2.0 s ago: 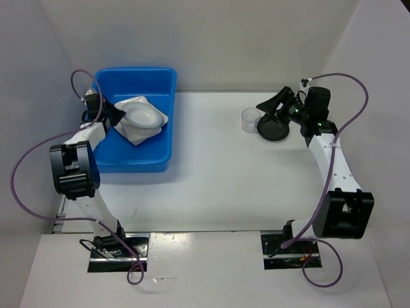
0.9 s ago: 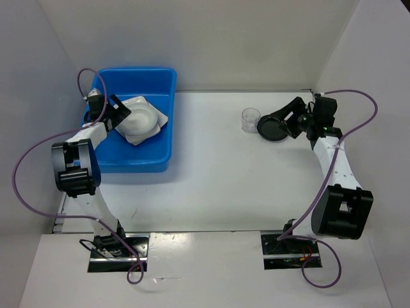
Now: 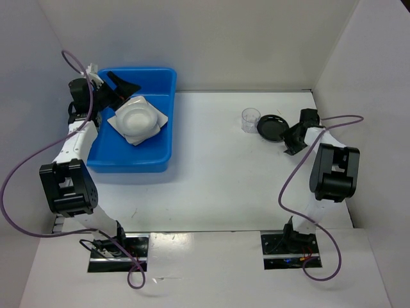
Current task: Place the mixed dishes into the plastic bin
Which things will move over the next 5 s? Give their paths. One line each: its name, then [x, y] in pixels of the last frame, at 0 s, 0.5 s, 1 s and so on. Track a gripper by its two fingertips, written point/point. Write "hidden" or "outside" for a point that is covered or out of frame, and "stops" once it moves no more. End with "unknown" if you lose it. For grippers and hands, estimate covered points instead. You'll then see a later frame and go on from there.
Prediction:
black round plate: [273, 128] [273, 128] [271, 124] [274, 117] [203, 116] [166, 115] [158, 116] [158, 106] [158, 109] [152, 105] [140, 95]
robot's left gripper: [129, 97]/[139, 87] [132, 99]/[141, 89] [131, 102]/[141, 92] [131, 104]/[141, 94] [129, 115]/[139, 103] [132, 125]/[141, 112] [133, 122]/[139, 109] [142, 119]/[147, 108] [145, 115]/[145, 114] [143, 112]/[143, 112] [129, 103]/[129, 103]
robot's right gripper: [280, 142]/[286, 151] [281, 138]/[284, 142] [281, 136]/[281, 136] [292, 131]/[292, 131] [214, 117]/[214, 117] [182, 113]/[182, 113] [175, 116]/[175, 116] [175, 104]/[175, 104] [173, 109]/[173, 109] [166, 115]/[172, 116] [196, 114]/[209, 118]

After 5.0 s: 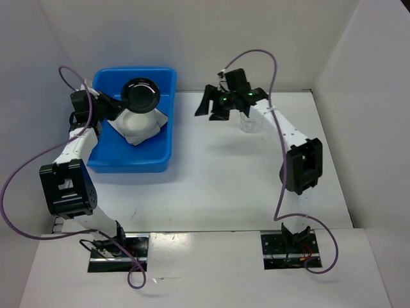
black round plate: [140, 95] [137, 108] [132, 116] stops
clear plastic cup: [249, 120] [249, 120] [249, 120] [249, 120] [249, 120] [249, 120] [239, 121] [207, 127] [198, 124] [193, 123] [193, 123]
robot's left gripper: [129, 103]/[129, 103] [124, 115]/[124, 115] [119, 122]/[120, 121] [110, 125]/[123, 112] [106, 109]/[120, 96] [115, 109]/[128, 96] [132, 103]/[148, 95] [175, 113]/[190, 114] [182, 125]/[194, 125] [183, 120]/[195, 121] [185, 121]/[186, 121]
robot's right gripper: [196, 114]/[209, 118] [237, 105]/[251, 111] [246, 109]/[260, 116] [252, 107]/[266, 114] [261, 113]/[272, 118] [257, 118]/[264, 122] [253, 120]/[253, 120] [216, 125]/[216, 125] [209, 121]/[209, 121] [202, 121]/[202, 121] [202, 122]/[202, 122]

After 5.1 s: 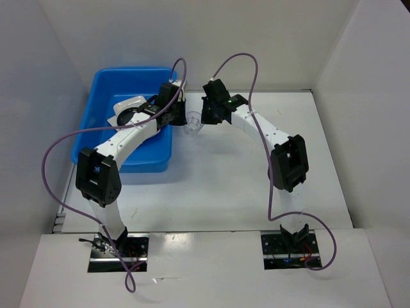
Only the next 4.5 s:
clear plastic cup: [193, 123] [195, 123] [187, 97] [150, 79] [115, 96] [105, 114] [105, 130] [111, 138] stops
robot's left gripper: [184, 121]/[186, 121] [185, 121]/[185, 121] [185, 117]/[185, 117] [129, 74]/[129, 74] [104, 99]/[104, 99] [96, 120]/[96, 120] [91, 130]/[91, 130] [87, 134]/[92, 132] [66, 101]/[88, 89] [107, 130]/[126, 120]
robot's right gripper: [202, 123]/[202, 123] [203, 123]/[204, 123] [191, 115]/[203, 116] [216, 121]/[227, 123] [219, 128]/[230, 130] [223, 133]/[234, 136] [220, 136]/[231, 139] [221, 136]/[232, 138] [220, 136]/[234, 139] [239, 136]/[257, 141]

